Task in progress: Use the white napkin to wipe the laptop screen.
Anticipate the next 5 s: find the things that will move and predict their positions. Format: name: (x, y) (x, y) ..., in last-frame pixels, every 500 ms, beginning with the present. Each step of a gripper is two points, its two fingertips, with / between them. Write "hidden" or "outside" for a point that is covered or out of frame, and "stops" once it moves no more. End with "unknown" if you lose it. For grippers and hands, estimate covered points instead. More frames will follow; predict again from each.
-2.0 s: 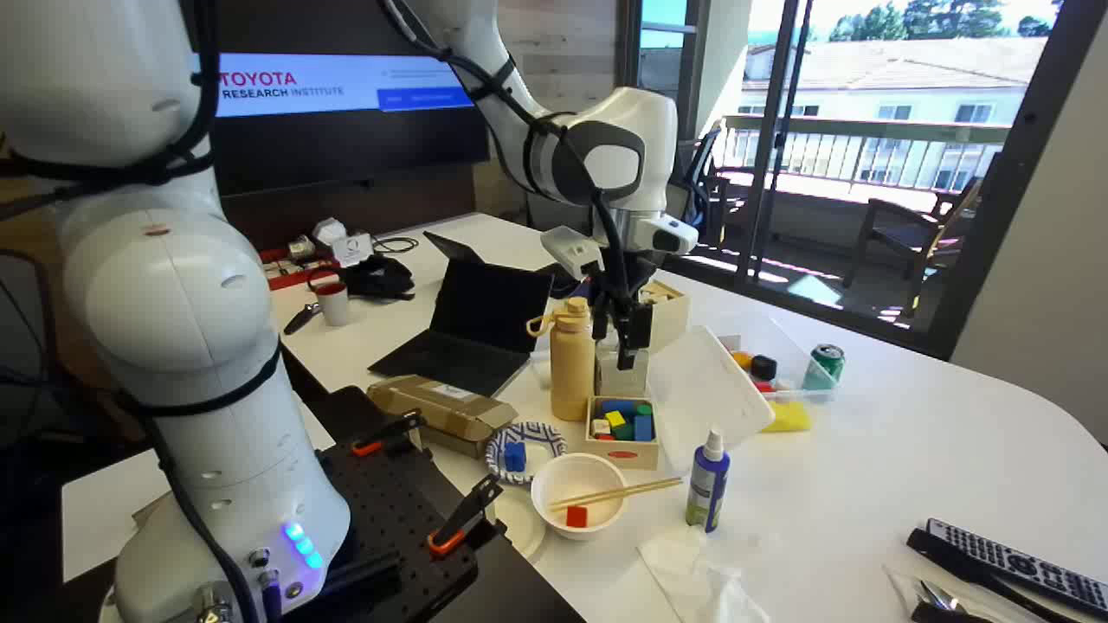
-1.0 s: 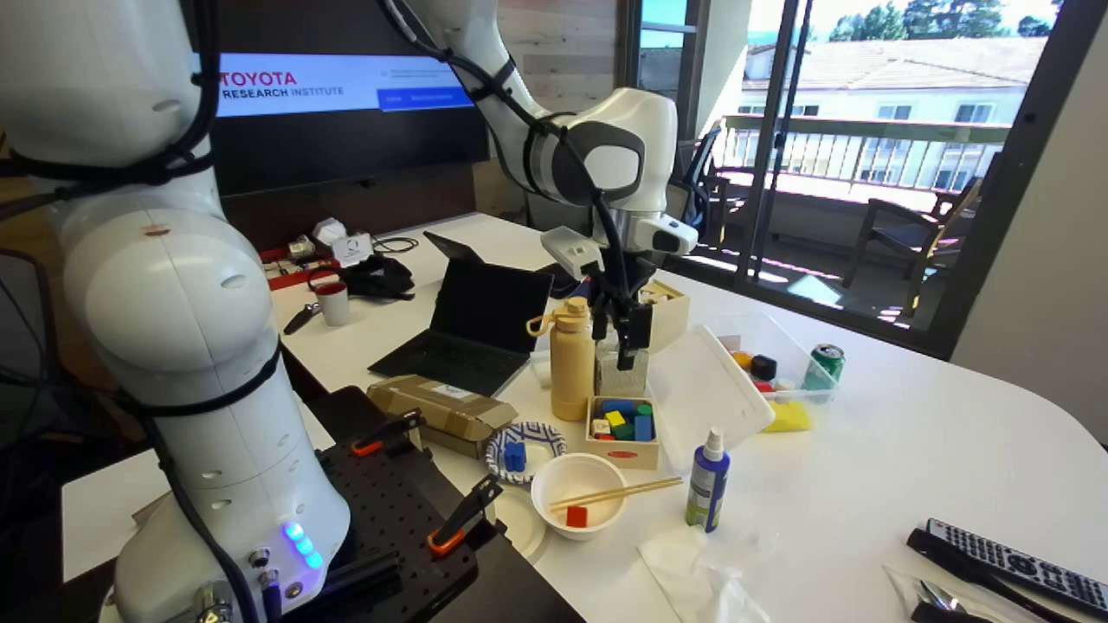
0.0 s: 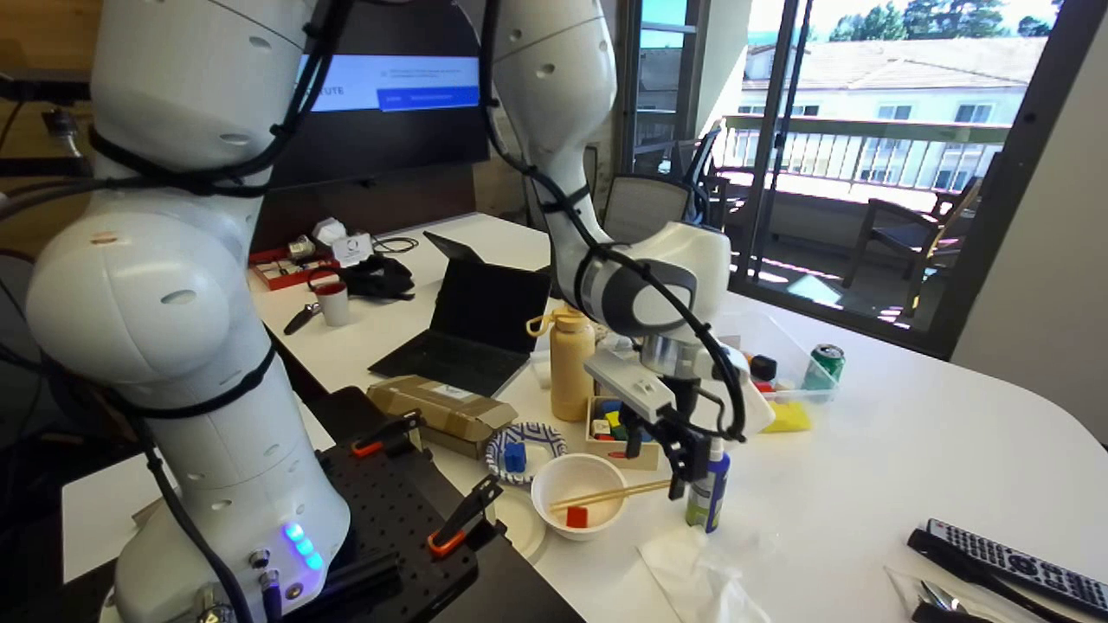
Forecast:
white napkin: (701, 581) (702, 581) (705, 581) (708, 578) (711, 575) (697, 549) (605, 442) (501, 370) (454, 323) (480, 320) (484, 318)
gripper: (675, 493)/(634, 457) (715, 586)/(667, 536) (731, 606)/(690, 561) (727, 596)/(712, 580) (737, 619)/(731, 613) (693, 528)/(687, 522) (602, 424)/(597, 422) (486, 363)/(482, 362) (446, 312)/(442, 310) (473, 314)/(469, 312) (478, 308)/(474, 307)

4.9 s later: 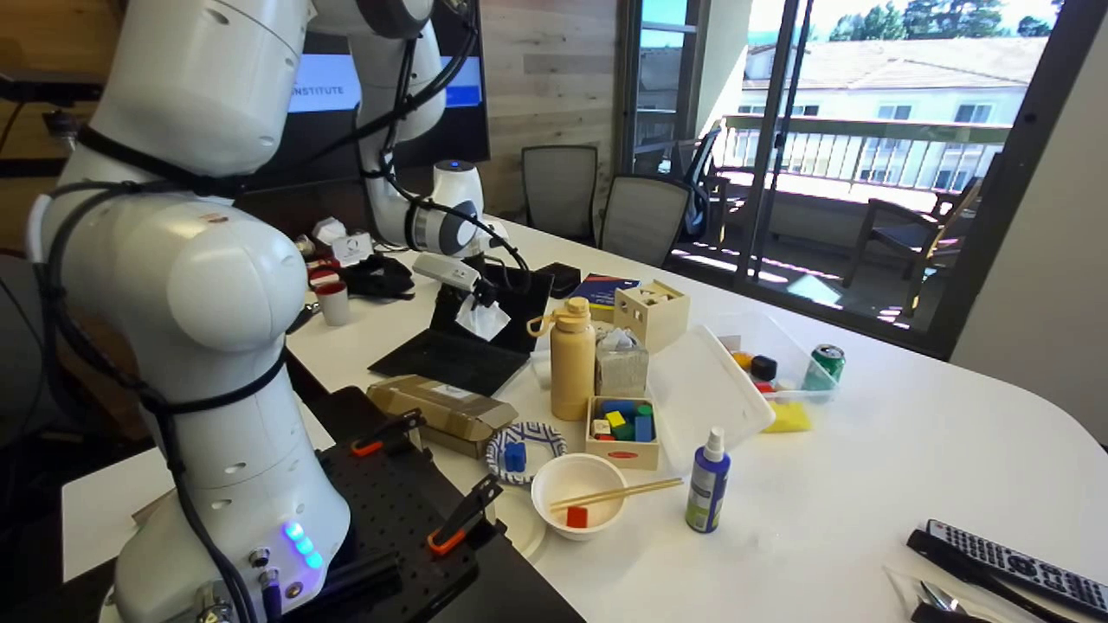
white napkin: (483, 318) (491, 314) (499, 310) (501, 307) (505, 298) (521, 302) (499, 320) (486, 309) (511, 299) (503, 301) (496, 302)
gripper: (476, 309)/(472, 307) (486, 301)/(482, 300) (491, 301)/(487, 301) (492, 300)/(488, 300) (497, 290)/(494, 290) (514, 294)/(511, 294) (490, 312)/(486, 312) (477, 301)/(473, 301) (502, 290)/(499, 290) (522, 291)/(519, 291) (491, 300)/(487, 300)

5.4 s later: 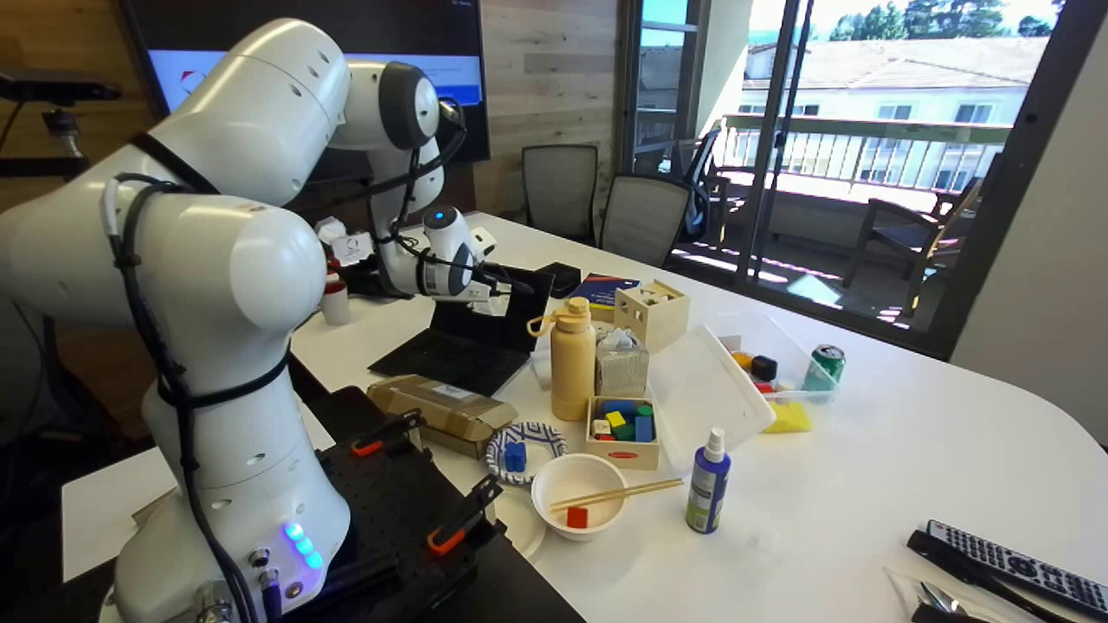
white napkin: (490, 303) (505, 293) (513, 289) (509, 304) (528, 335) (547, 366) (573, 408) (609, 477) (623, 517) (648, 542) (672, 567)
gripper: (482, 292)/(478, 292) (495, 278)/(492, 279) (512, 277)/(508, 277) (490, 294)/(487, 295) (467, 312)/(463, 311) (498, 354)/(495, 352) (578, 396)/(576, 392) (611, 463)/(610, 458) (625, 496)/(624, 490) (662, 496)/(661, 490) (676, 537)/(675, 530)

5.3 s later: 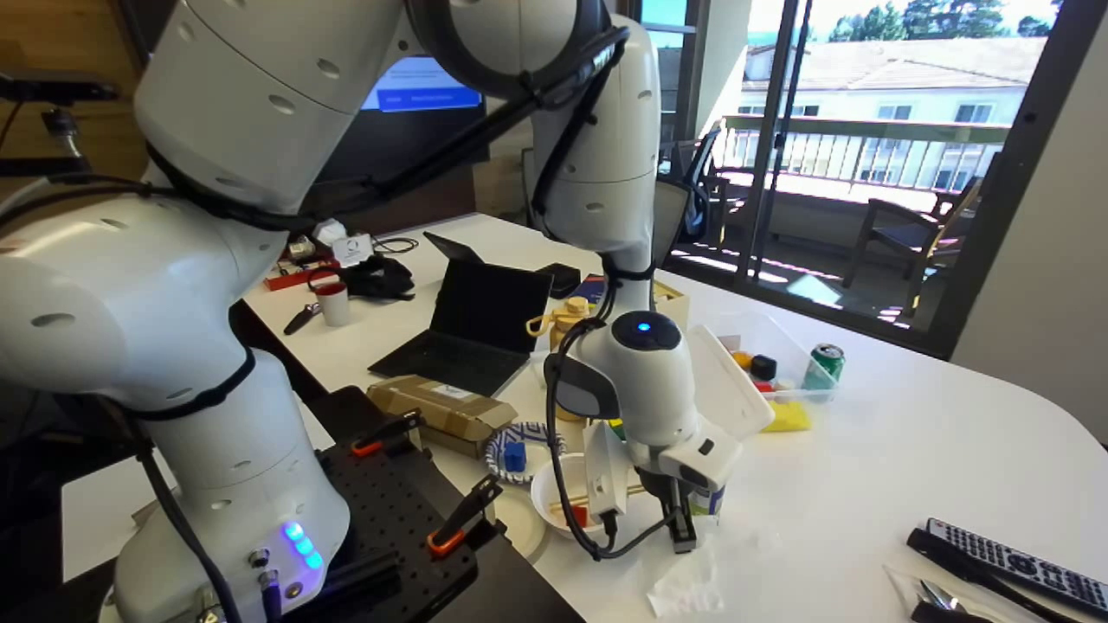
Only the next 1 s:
gripper: (683, 551)/(676, 527) (705, 553)/(683, 501) (683, 494)/(658, 449)

